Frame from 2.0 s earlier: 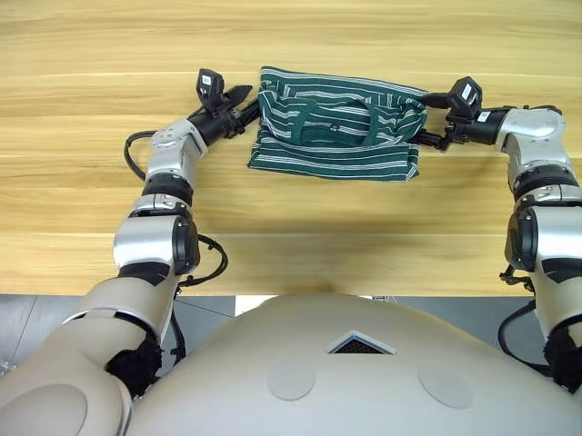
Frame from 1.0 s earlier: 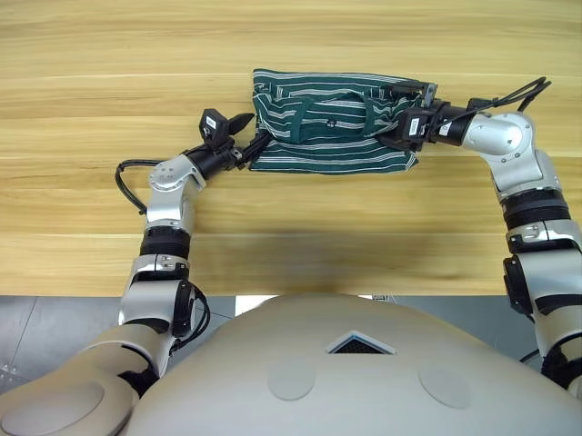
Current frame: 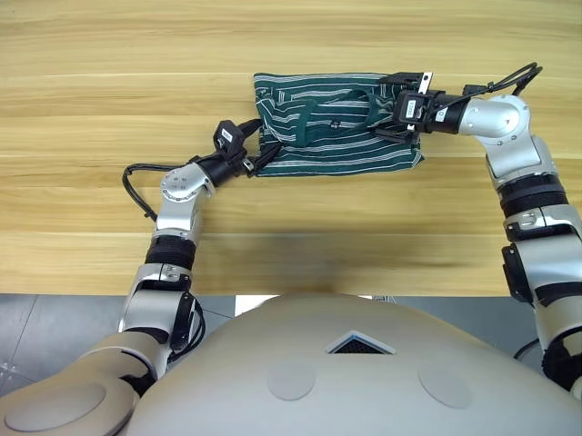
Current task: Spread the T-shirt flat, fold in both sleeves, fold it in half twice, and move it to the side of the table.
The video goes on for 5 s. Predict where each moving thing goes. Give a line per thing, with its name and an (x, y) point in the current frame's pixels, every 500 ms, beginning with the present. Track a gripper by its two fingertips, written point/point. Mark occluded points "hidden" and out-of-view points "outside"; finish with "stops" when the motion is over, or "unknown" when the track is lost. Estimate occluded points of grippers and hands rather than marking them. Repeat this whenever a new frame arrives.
green striped T-shirt: (336, 124) (344, 125) (350, 126) (351, 129) (351, 130) (351, 130) (349, 128) (346, 127) (341, 125) (345, 120) (346, 119)
left gripper: (264, 121)/(282, 144) (274, 130)/(294, 153) (286, 140)/(308, 160) (282, 145)/(308, 165) (266, 137)/(295, 163) (277, 139)/(295, 168) (291, 138)/(310, 166) (295, 120)/(309, 154) (251, 69)/(276, 94) (224, 57)/(254, 76) (184, 37)/(225, 53)
right gripper: (376, 81)/(368, 129) (380, 41)/(363, 90) (403, 10)/(375, 37) (397, 52)/(366, 75) (378, 109)/(348, 141) (393, 110)/(361, 139) (389, 113)/(358, 141) (384, 113)/(353, 143) (378, 113)/(348, 144) (398, 95)/(368, 129) (333, 80)/(305, 111)

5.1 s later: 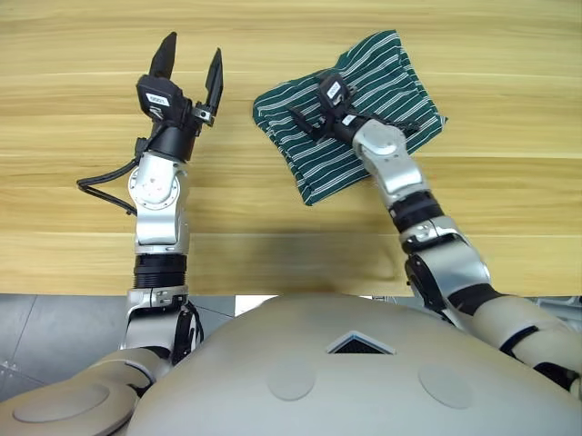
green striped T-shirt: (346, 119) (332, 144) (374, 151) (372, 151) (348, 146) (323, 141) (322, 143) (320, 145) (318, 145) (319, 152) (323, 183)
left gripper: (175, 32)/(219, 47) (169, 39)/(213, 54) (210, 46)/(251, 70) (223, 55)/(262, 82) (222, 64)/(260, 91) (222, 73)/(259, 100) (236, 129)/(254, 161) (251, 172)/(255, 210) (274, 170)/(276, 205) (284, 193)/(282, 210) (276, 223)/(275, 236)
right gripper: (316, 77)/(288, 107) (288, 126)/(278, 168) (366, 118)/(359, 171) (360, 111)/(352, 147) (339, 108)/(330, 145) (319, 105)/(308, 142) (359, 122)/(353, 165) (386, 138)/(386, 185) (366, 153)/(372, 190) (366, 174)/(373, 191) (376, 210)/(382, 224)

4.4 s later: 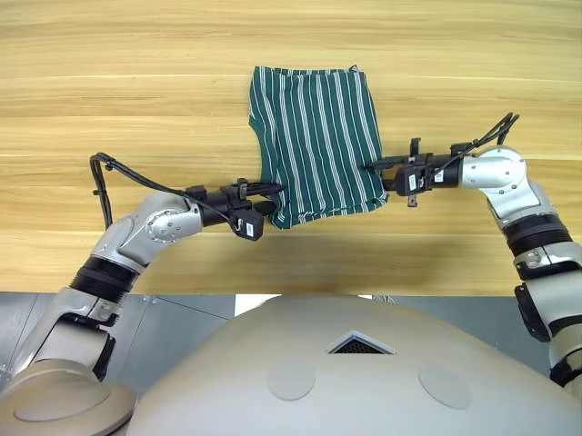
green striped T-shirt: (318, 145) (322, 177) (326, 209) (326, 199) (323, 179) (322, 177) (322, 177) (321, 177) (321, 176) (319, 154) (325, 147)
left gripper: (286, 187)/(283, 204) (278, 217)/(276, 231) (270, 248)/(270, 257) (270, 207)/(270, 217) (271, 165)/(271, 177) (264, 150)/(269, 168) (238, 125)/(255, 148) (202, 96)/(236, 120) (166, 68)/(216, 92) (159, 63)/(211, 86) (167, 70)/(217, 94)
right gripper: (364, 167)/(371, 184) (374, 203)/(380, 218) (385, 239)/(389, 251) (388, 216)/(391, 228) (380, 179)/(380, 196) (377, 153)/(374, 181) (361, 146)/(359, 179) (333, 154)/(334, 188) (304, 162)/(309, 196) (292, 146)/(290, 177) (296, 136)/(295, 165)

